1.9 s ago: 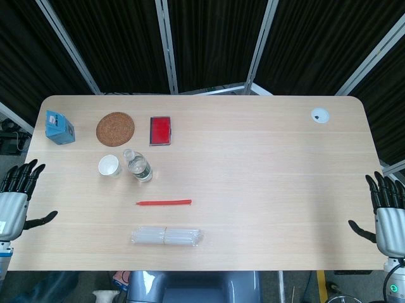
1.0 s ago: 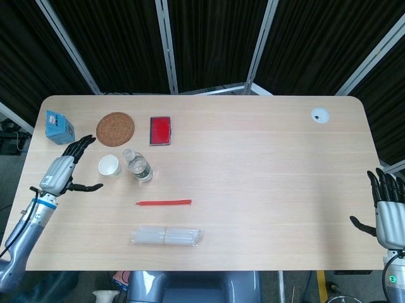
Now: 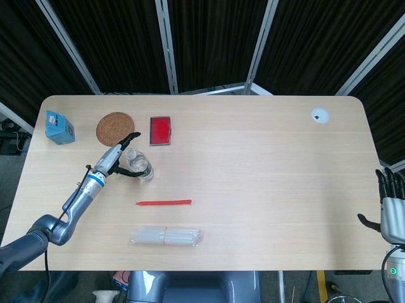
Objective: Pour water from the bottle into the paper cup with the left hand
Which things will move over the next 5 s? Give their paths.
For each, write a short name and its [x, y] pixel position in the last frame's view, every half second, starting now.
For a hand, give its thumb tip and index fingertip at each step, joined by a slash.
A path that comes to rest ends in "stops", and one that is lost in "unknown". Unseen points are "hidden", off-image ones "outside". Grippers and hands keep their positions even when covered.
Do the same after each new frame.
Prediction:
clear plastic water bottle: [139, 166] [141, 165] [145, 163] [145, 155] [106, 139] [64, 148] [63, 162] [66, 164] [72, 160] [72, 159] [67, 157]
left robot hand: [144, 173]/[140, 133] [152, 176]/[149, 139] [156, 169]/[157, 158] [157, 161]/[158, 153] [120, 145]/[121, 136] [79, 155]/[76, 143] [75, 171]/[66, 149] [74, 174]/[70, 153] [77, 170]/[77, 148] [77, 169]/[80, 147] [73, 167]/[78, 145]
right robot hand: [358, 214]/[376, 170] [359, 214]/[377, 169] [360, 213]/[378, 169] [360, 214]/[378, 170] [357, 215]/[374, 171] [352, 216]/[368, 172] [352, 216]/[367, 172] [353, 216]/[369, 171] [354, 215]/[371, 171] [356, 215]/[375, 170] [358, 215]/[377, 170]

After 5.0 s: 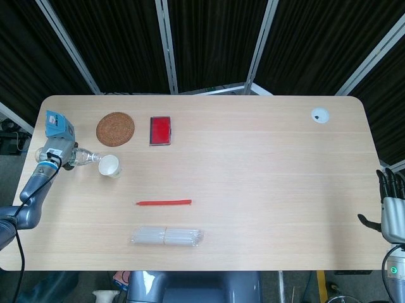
clear plastic water bottle: [67, 157] [61, 155] [60, 155] [59, 154] [59, 154] [63, 155] [72, 153] [78, 145] [123, 155] [155, 166] [165, 174]
left robot hand: [73, 167]/[78, 145] [68, 167]/[74, 145] [66, 166]/[72, 145] [65, 165]/[72, 145] [65, 165]/[72, 145] [67, 167]/[73, 145] [78, 165]/[78, 142] [91, 153]/[90, 140] [137, 164]/[138, 154] [168, 175]/[169, 166] [177, 181]/[177, 174]

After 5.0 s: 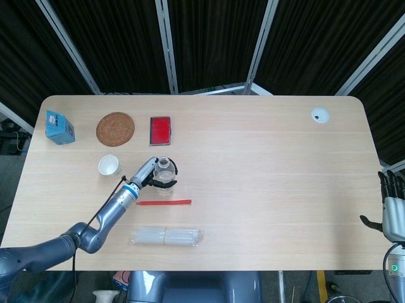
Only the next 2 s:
left robot hand: [177, 181]/[177, 174] [177, 185]/[179, 172] [175, 194]/[175, 154] [163, 191]/[162, 148] [131, 186]/[130, 139]
right robot hand: [360, 216]/[378, 172] [360, 216]/[378, 172] [359, 217]/[377, 172] [358, 217]/[375, 173] [352, 218]/[369, 174]

